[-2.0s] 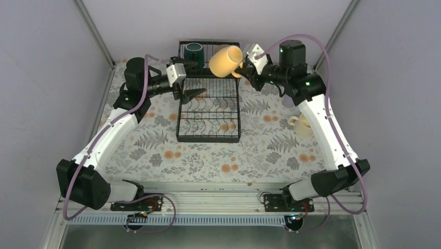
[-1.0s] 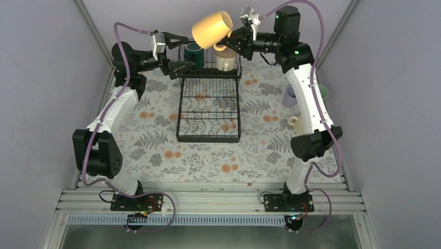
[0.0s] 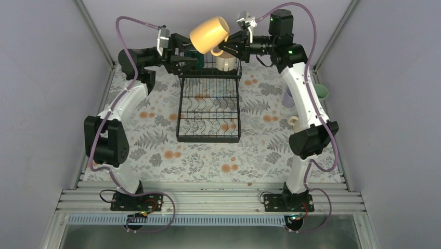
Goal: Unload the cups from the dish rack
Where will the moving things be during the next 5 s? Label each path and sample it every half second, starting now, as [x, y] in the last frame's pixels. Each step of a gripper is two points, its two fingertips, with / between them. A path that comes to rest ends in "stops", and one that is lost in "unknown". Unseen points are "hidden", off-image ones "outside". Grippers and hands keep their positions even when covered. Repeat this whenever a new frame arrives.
yellow mug: [209, 35] [209, 35] [209, 35] [209, 35] [210, 40] [190, 34] [141, 20] [128, 57] [133, 84] stops
robot's left gripper: [199, 44]/[197, 61] [204, 45]/[202, 58] [207, 45]/[206, 53] [207, 46]/[207, 48] [206, 52]/[206, 54] [183, 37]/[184, 39] [137, 26]/[138, 28] [120, 68]/[121, 69] [132, 90]/[132, 91] [136, 92]/[136, 93] [139, 85]/[141, 93]
robot's right gripper: [220, 46]/[220, 43] [219, 46]/[219, 44] [218, 47]/[218, 45] [218, 47]/[218, 45] [216, 55]/[219, 43] [226, 71]/[233, 55] [233, 76]/[245, 59] [232, 66]/[245, 49] [228, 66]/[240, 50] stops

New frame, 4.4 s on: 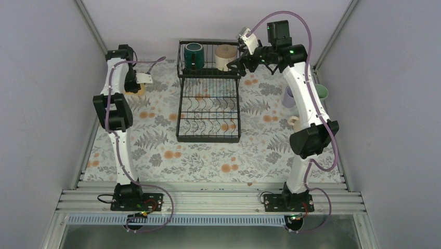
cream mug with brown base: [225, 58] [225, 58] [225, 58] [225, 58] [223, 58] [219, 57] [221, 47] [236, 27] [229, 24] [222, 26] [218, 26]
robot's left gripper: [136, 91]/[136, 92] [138, 86]/[140, 94] [133, 65]/[137, 78] [122, 35]/[137, 51] [127, 40]/[144, 52] [133, 40]/[149, 52] [145, 29]/[164, 44] [174, 44]/[183, 56] [197, 44]/[199, 56] [202, 41]/[202, 53] [210, 38]/[207, 50]
robot's right gripper: [227, 66]/[239, 50] [226, 67]/[237, 51] [225, 68]/[240, 53] [220, 70]/[235, 59] [222, 66]/[228, 62] [222, 64]/[226, 62] [225, 57]/[228, 55] [244, 32]/[247, 30] [239, 33]/[241, 32] [235, 35]/[236, 34] [231, 35]/[232, 34]

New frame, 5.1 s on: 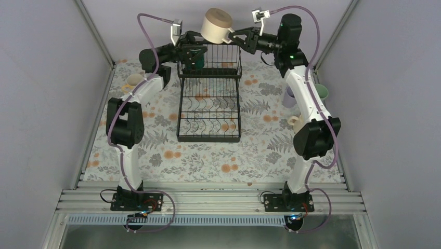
cream mug with brown base: [217, 26] [203, 27] [204, 26] [205, 29] [194, 18] [138, 10] [98, 62] [109, 101] [113, 117] stops
robot's left gripper: [210, 37]/[207, 49] [208, 39]/[207, 42] [207, 38]/[206, 40] [207, 40]/[207, 41] [198, 25]/[199, 26] [138, 16]/[140, 17] [99, 73]/[100, 75] [109, 113]/[110, 115] [109, 121]/[109, 122] [115, 126]/[116, 127] [113, 120]/[115, 124]
robot's right gripper: [229, 36]/[230, 34] [217, 39]/[218, 38] [217, 41]/[217, 39] [215, 47]/[216, 43] [218, 48]/[225, 37] [229, 60]/[243, 47] [234, 57]/[250, 42] [232, 55]/[248, 40] [231, 56]/[246, 41] [229, 57]/[244, 41] [224, 57]/[239, 41]

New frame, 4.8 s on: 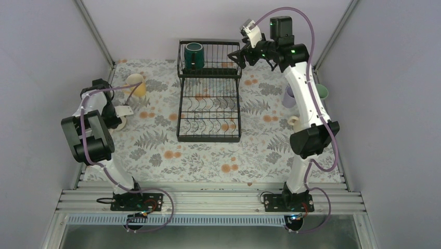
dark green mug: [194, 56] [194, 56] [194, 56] [194, 56] [196, 56] [199, 56] [201, 55] hidden hidden [194, 48] [196, 69]
robot's left gripper: [114, 125]/[115, 128] [114, 109]/[117, 114] [129, 64]/[137, 76] [173, 52]/[182, 60] [187, 56]/[197, 64] [198, 61]/[203, 66] [200, 62]/[202, 63] [200, 63]/[201, 64] [197, 58]/[198, 60] [196, 57]/[197, 60] [195, 83]/[195, 86]
robot's right gripper: [228, 56]/[243, 41] [208, 66]/[223, 49] [201, 66]/[215, 50] [222, 54]/[241, 42] [226, 51]/[245, 39] [226, 51]/[244, 39] [225, 53]/[243, 42] [228, 54]/[246, 43] [259, 46]/[280, 38] [259, 49]/[279, 41] [265, 50]/[286, 42]

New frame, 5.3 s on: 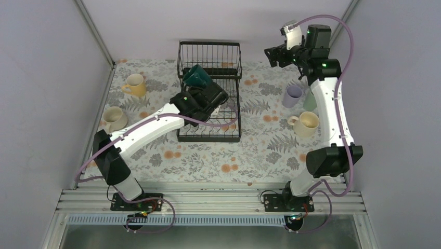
dark green mug: [197, 78] [195, 93] [166, 108] [153, 120] [143, 130] [140, 125] [140, 118] stops
robot's left gripper: [193, 92]/[192, 95] [188, 106]/[188, 108] [158, 121]/[157, 123] [138, 141]/[137, 143] [132, 146]/[131, 147] [135, 136]/[135, 138] [131, 132]/[130, 134] [134, 125]/[133, 126] [136, 122]/[134, 128] [140, 122]/[138, 129] [158, 69]/[166, 93]
robot's right gripper: [266, 51]/[286, 43] [265, 53]/[285, 44] [263, 55]/[282, 47] [262, 56]/[281, 48] [261, 58]/[279, 50] [260, 60]/[278, 52] [260, 61]/[278, 53] [259, 62]/[276, 55] stops

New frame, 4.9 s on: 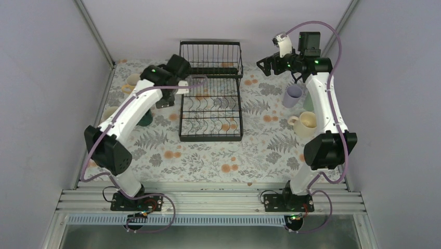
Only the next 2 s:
robot's left gripper: [157, 77]/[162, 101] [125, 46]/[154, 62] [125, 87]/[152, 98] [127, 98]/[154, 107] unknown
robot's right gripper: [258, 64]/[276, 56] [264, 71]/[284, 60] [269, 113]/[290, 98] [265, 118]/[286, 104] unknown

